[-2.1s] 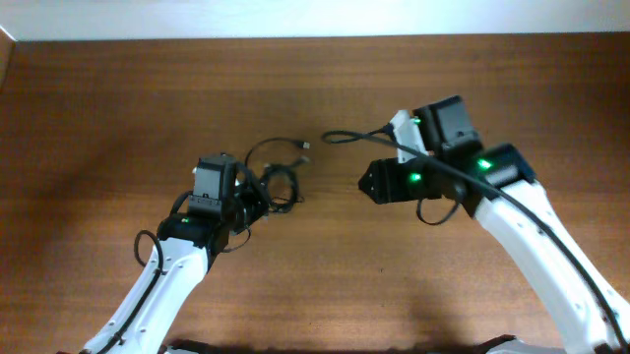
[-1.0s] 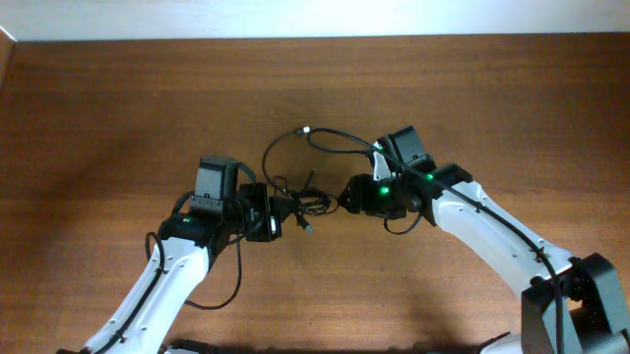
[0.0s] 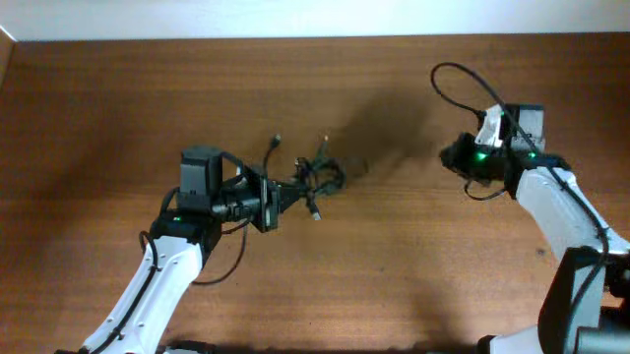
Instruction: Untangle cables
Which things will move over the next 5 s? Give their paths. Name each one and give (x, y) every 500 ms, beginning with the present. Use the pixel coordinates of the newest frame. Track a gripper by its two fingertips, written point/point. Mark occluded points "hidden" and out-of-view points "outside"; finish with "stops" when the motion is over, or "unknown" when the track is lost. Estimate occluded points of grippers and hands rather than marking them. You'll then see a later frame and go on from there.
tangled black cable bundle: (313, 175) (310, 172) (328, 179) (357, 186) (362, 190) (363, 191) (353, 185) (340, 179) (350, 191) (375, 200) (379, 200)
robot's left gripper: (309, 193)/(309, 193) (301, 179)/(301, 179) (274, 155)/(274, 154) (330, 203)/(363, 205) (361, 228)/(367, 199) (369, 217)/(370, 205) (357, 193)/(357, 193) (325, 167)/(325, 167) (319, 159)/(319, 159) (273, 123)/(273, 123) (289, 210)/(312, 179)
robot's right gripper: (433, 151)/(433, 152) (345, 170)/(358, 188) (374, 216)/(374, 216) (377, 174)/(377, 174) (388, 174)/(388, 174) (389, 177)/(389, 177) (399, 194)/(439, 200) (321, 200)/(352, 193) (349, 184)/(350, 184) (377, 183)/(377, 183) (399, 216)/(399, 216)

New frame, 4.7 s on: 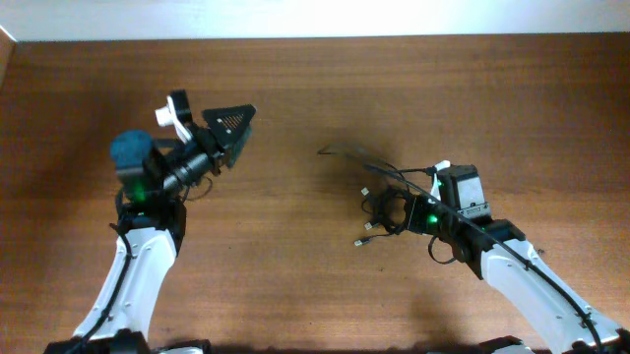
tangled black cable bundle: (386, 205) (375, 197) (374, 213) (371, 221) (344, 236) (326, 248) (325, 253) (315, 239) (310, 210) (307, 193) (302, 188)
robot's left gripper: (252, 121)/(253, 109) (303, 224)/(326, 206) (339, 228)/(353, 215) (348, 207)/(362, 196) (267, 154)/(278, 141) (333, 226)/(335, 228) (301, 199)/(318, 217) (326, 233)/(326, 234) (292, 192)/(292, 192) (305, 180)/(305, 180) (294, 165)/(294, 165)
robot's right gripper: (409, 206)/(409, 207) (396, 195)/(396, 195) (395, 213)/(395, 213) (384, 218)/(385, 218) (383, 218)/(384, 218) (334, 249)/(334, 249) (350, 227)/(351, 227) (341, 226)/(344, 225) (340, 232)/(345, 230) (307, 192)/(311, 196) (313, 198)/(325, 206)

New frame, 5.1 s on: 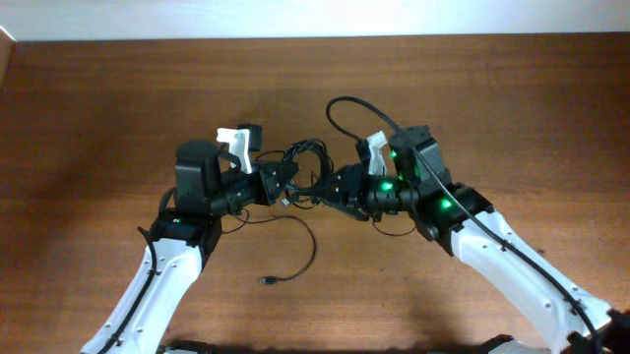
tangled black cable bundle: (302, 187) (298, 185) (262, 181) (301, 189) (315, 204) (320, 192) (326, 191) (330, 192) (327, 189) (324, 186) (312, 176)
robot's left gripper: (295, 166)/(296, 166) (289, 171)/(289, 171) (246, 157)/(246, 157) (295, 170)/(295, 170) (305, 183)/(305, 183) (314, 177)/(317, 179) (285, 183)/(309, 186) (315, 181)/(320, 188) (302, 165)/(302, 165) (332, 170)/(332, 170) (310, 161)/(311, 161)
robot's right gripper: (313, 190)/(323, 198) (295, 186)/(295, 186) (327, 215)/(346, 217) (326, 186)/(344, 183) (350, 189)/(374, 193) (332, 174)/(333, 173) (355, 171)/(355, 171) (353, 179)/(353, 179) (352, 178)/(356, 178) (331, 149)/(333, 150) (340, 159)/(340, 159)

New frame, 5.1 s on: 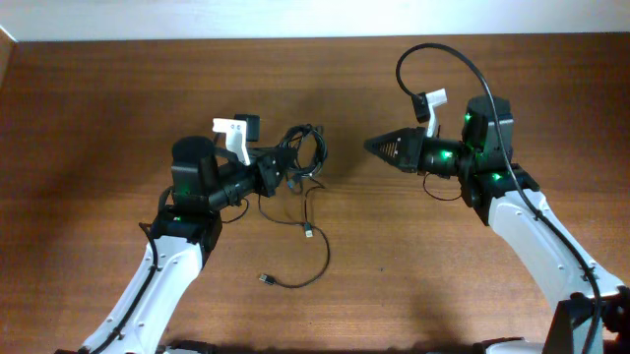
tangled black cable bundle: (303, 169) (322, 185) (335, 194) (332, 192) (312, 187) (298, 188) (304, 196) (309, 198) (309, 200) (315, 197) (309, 188)
robot's left gripper: (293, 151)/(295, 151) (322, 162)/(322, 162) (320, 164)/(326, 172) (331, 176)/(342, 188) (314, 166)/(314, 166) (279, 192)/(279, 192) (291, 193)/(291, 193) (289, 195)/(289, 195) (289, 195)/(289, 195) (294, 193)/(294, 193) (290, 190)/(290, 190)
robot's right gripper: (366, 144)/(366, 144) (322, 153)/(328, 157) (344, 168)/(344, 168) (345, 168)/(345, 168) (312, 176)/(312, 176) (422, 134)/(426, 137) (325, 171)/(349, 176) (397, 200)/(408, 204) (320, 197)/(335, 201) (370, 206)/(404, 212) (311, 208)/(328, 214)

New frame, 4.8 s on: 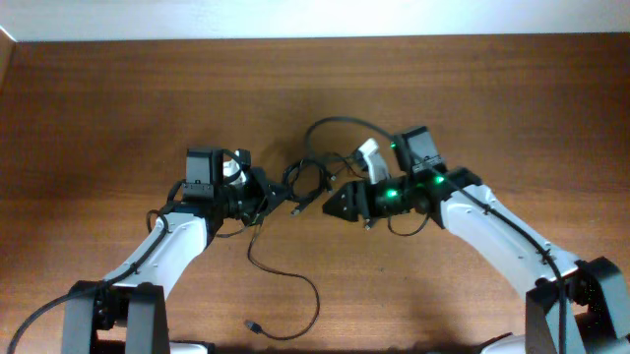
tangled black cable bundle: (307, 189) (312, 187) (318, 186) (323, 185) (325, 189) (323, 200) (314, 203) (299, 196) (295, 189) (294, 184) (297, 181)
robot's left gripper: (292, 190)/(292, 190) (296, 189)/(296, 189) (315, 198)/(315, 198) (310, 196)/(310, 196) (310, 184)/(310, 184) (287, 166)/(305, 180) (289, 187)/(289, 187) (290, 186)/(290, 186) (286, 162)/(286, 162) (288, 160)/(288, 160) (290, 155)/(290, 155)
robot's right gripper: (328, 207)/(347, 206) (300, 215)/(311, 225) (332, 181)/(332, 181) (411, 169)/(459, 187) (342, 190)/(367, 182) (334, 191)/(334, 191) (340, 201)/(343, 201) (328, 184)/(334, 182) (318, 221)/(319, 221) (316, 188)/(350, 179) (342, 203)/(378, 201)

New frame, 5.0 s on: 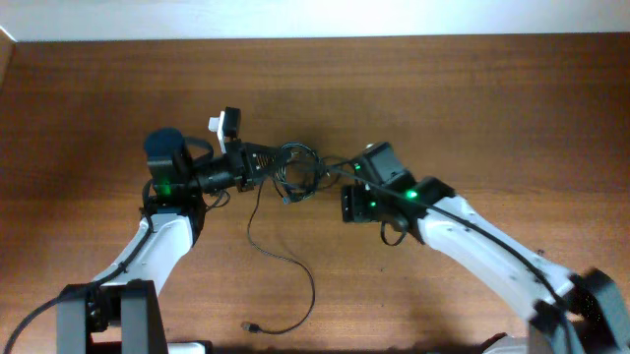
tangled black cable bundle: (297, 181) (292, 210) (294, 223) (325, 216) (321, 208) (325, 202) (334, 200) (331, 195) (323, 191) (315, 180) (303, 169)
robot's left gripper: (290, 155)/(290, 155) (278, 196)/(278, 196) (273, 226)/(273, 226) (326, 204)/(326, 204) (313, 194)/(313, 194) (330, 189)/(330, 189) (331, 196)/(331, 196) (278, 169)/(278, 169) (301, 178)/(301, 178) (286, 191)/(286, 191) (272, 180)/(272, 180)
robot's right gripper: (342, 203)/(378, 201) (320, 228)/(325, 227) (327, 248)/(346, 245) (341, 216)/(359, 219) (342, 206)/(343, 206) (339, 189)/(348, 192) (336, 186)/(336, 186) (421, 191)/(434, 199) (321, 188)/(330, 187) (450, 127)/(450, 126) (331, 198)/(353, 208)

